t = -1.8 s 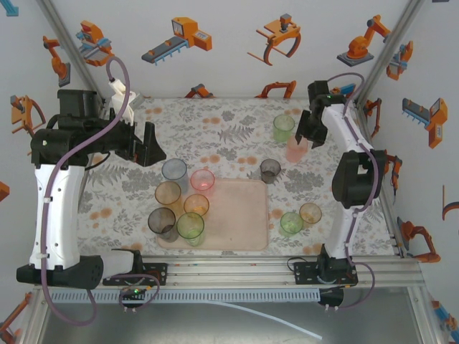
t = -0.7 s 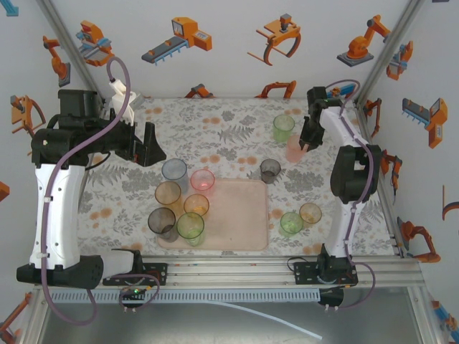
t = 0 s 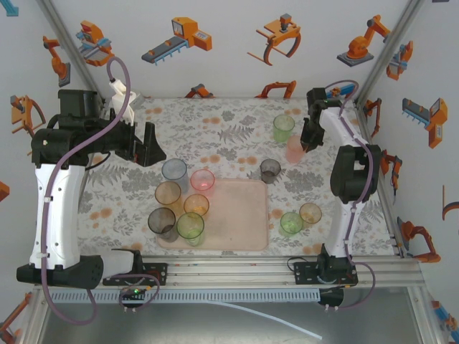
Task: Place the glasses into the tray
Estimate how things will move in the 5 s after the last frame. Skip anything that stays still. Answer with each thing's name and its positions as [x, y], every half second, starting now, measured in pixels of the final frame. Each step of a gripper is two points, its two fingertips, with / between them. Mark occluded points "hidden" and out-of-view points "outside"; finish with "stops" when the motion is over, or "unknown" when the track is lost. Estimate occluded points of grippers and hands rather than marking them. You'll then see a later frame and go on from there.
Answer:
salmon pink glass: [296, 149] [297, 148] [300, 145] [288, 147] [258, 159] [236, 187] [225, 207] [217, 219] [218, 226] [218, 230] [218, 231]
robot's right gripper: [309, 142]/[311, 143] [309, 143]/[311, 143] [315, 136]/[317, 136] [307, 134]/[309, 134] [272, 144]/[275, 144] [244, 174]/[246, 173] [234, 195]/[237, 194] [228, 207]/[230, 206] [230, 215]/[232, 214] [229, 217]/[231, 217] [227, 219]/[232, 218]

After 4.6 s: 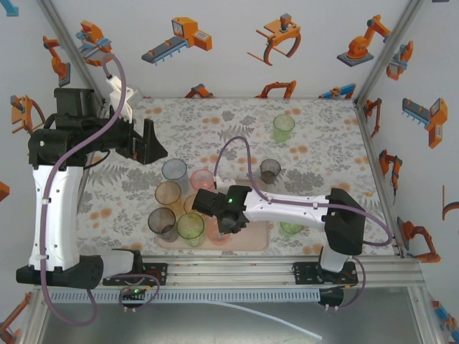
robot's left gripper: [144, 127]/[167, 138] [144, 127]/[167, 138] [144, 127]/[166, 138] [144, 126]/[166, 137] [143, 127]/[166, 139] [146, 128]/[169, 142] [154, 128]/[175, 141] stops
robot's right gripper: [229, 218]/[231, 217] [226, 219]/[233, 218] [221, 216]/[231, 214] [223, 208]/[234, 206] [239, 157]/[251, 157] [284, 113]/[297, 117] [294, 107]/[305, 110] [291, 113]/[301, 116] [294, 116]/[304, 119] [296, 120]/[302, 122] [297, 123]/[301, 124]

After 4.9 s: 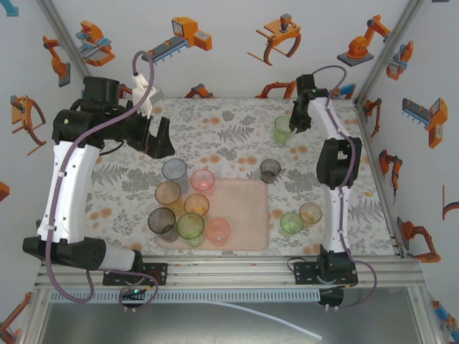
light green glass: [284, 130] [285, 130] [288, 127] [289, 119] [267, 143] [240, 175] [232, 187] [228, 193] [225, 199] stops
robot's right gripper: [297, 122]/[302, 123] [298, 124]/[300, 124] [300, 120]/[302, 120] [308, 107]/[310, 108] [281, 130]/[283, 130] [251, 162]/[254, 162] [241, 182]/[243, 181] [237, 184]/[240, 184] [236, 186]/[238, 186] stops

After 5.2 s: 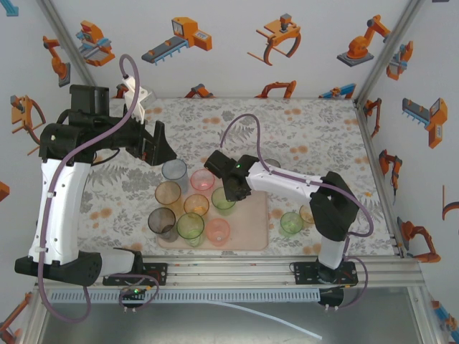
robot's left gripper: [157, 128]/[177, 141] [157, 128]/[177, 141] [157, 129]/[177, 142] [157, 129]/[177, 142] [157, 130]/[177, 143] [155, 136]/[175, 150] [152, 141]/[173, 156] [156, 138]/[176, 153] [163, 132]/[182, 147] stops
robot's right gripper: [234, 188]/[236, 188] [232, 188]/[239, 187] [229, 187]/[239, 185] [228, 186]/[238, 184] [227, 182]/[238, 180] [227, 170]/[238, 168] [247, 157]/[260, 158] [280, 143]/[294, 147] [286, 144]/[299, 148] [281, 153]/[291, 156] [279, 156]/[289, 158]

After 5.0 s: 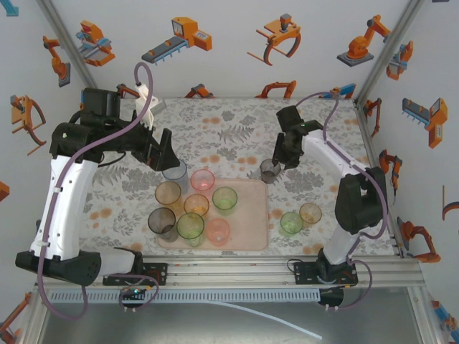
small smoky gray glass: [270, 171] [270, 171] [270, 171] [271, 170] [271, 168] [272, 165] [274, 159] [264, 156] [244, 159] [233, 167] [227, 172]
robot's right gripper: [280, 156]/[289, 158] [280, 159]/[287, 161] [280, 159]/[286, 161] [281, 162]/[286, 164] [282, 161]/[284, 162] [283, 158]/[285, 158] [284, 151]/[287, 151] [276, 147]/[279, 147] [253, 147]/[256, 147] [242, 158]/[244, 157] [237, 162]/[239, 162]

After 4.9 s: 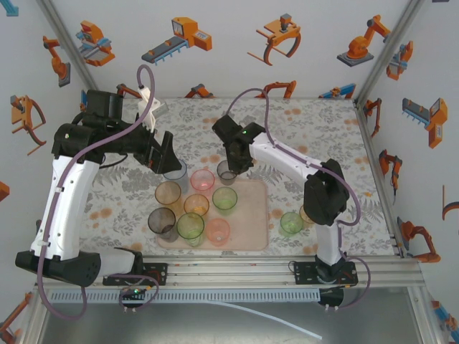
small smoky gray glass: [227, 172] [228, 175] [227, 179] stops
robot's right gripper: [237, 162]/[239, 162] [237, 166]/[240, 165] [237, 169]/[239, 169] [236, 170]/[238, 169] [236, 172]/[239, 171] [235, 173]/[241, 172] [234, 172]/[242, 171] [234, 168]/[242, 167] [233, 163]/[242, 162] [236, 157]/[246, 155] [279, 173]/[291, 174]

